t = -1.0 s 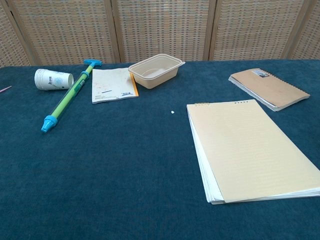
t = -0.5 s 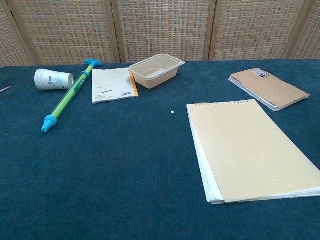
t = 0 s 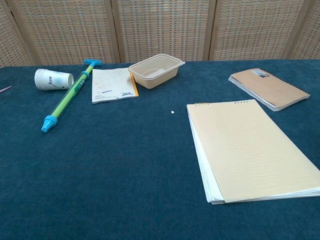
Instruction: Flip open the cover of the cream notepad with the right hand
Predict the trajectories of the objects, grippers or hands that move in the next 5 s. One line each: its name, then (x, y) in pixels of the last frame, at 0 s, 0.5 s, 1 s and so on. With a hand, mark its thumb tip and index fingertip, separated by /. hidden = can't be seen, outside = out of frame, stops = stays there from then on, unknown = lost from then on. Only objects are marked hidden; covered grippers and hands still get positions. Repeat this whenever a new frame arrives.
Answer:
cream notepad: (248, 152) (248, 152) (248, 152) (248, 152) (248, 152) (248, 152) (248, 152) (247, 151) (237, 142) (229, 134) (227, 134)
right robot hand: outside (319, 150)/(310, 80) (315, 173)/(286, 104) (304, 179)/(279, 109) (305, 187)/(278, 117) (305, 192)/(278, 125) (303, 195)/(276, 130) (299, 196)/(275, 132) (286, 175)/(267, 122) (274, 152)/(258, 109) (269, 147)/(246, 101)

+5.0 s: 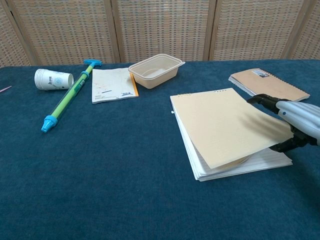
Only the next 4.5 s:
cream notepad: (227, 134) (222, 130) (235, 140) (257, 156) (272, 181) (277, 190) (274, 163) (269, 143) (260, 146) (256, 157)
right robot hand: (269, 147)/(246, 101) (251, 128)/(242, 118) (268, 130)/(261, 124) (306, 143)/(298, 140) outside outside (305, 67)/(299, 58) (282, 44)/(277, 35) (271, 64)/(257, 28) (275, 68)/(262, 20)

